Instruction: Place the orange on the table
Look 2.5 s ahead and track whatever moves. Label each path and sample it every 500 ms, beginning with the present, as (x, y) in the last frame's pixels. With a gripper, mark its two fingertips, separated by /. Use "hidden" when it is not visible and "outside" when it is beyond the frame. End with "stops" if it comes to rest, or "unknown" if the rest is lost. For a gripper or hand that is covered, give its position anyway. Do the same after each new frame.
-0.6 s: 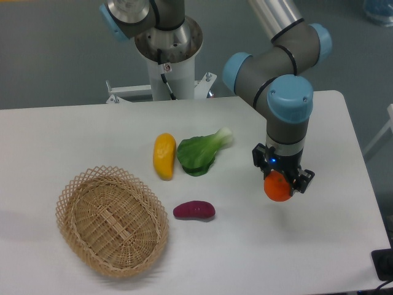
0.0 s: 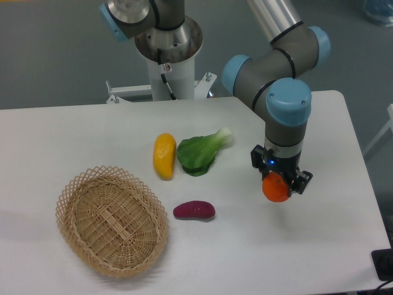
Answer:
orange fruit: (276, 187) (263, 186) (247, 185) (238, 190) (243, 188) (243, 188)
gripper: (287, 193)/(267, 181) (276, 191)/(257, 180) (254, 189)/(237, 177) (249, 194)/(226, 176) (267, 182)/(239, 164) (297, 184)/(266, 168)

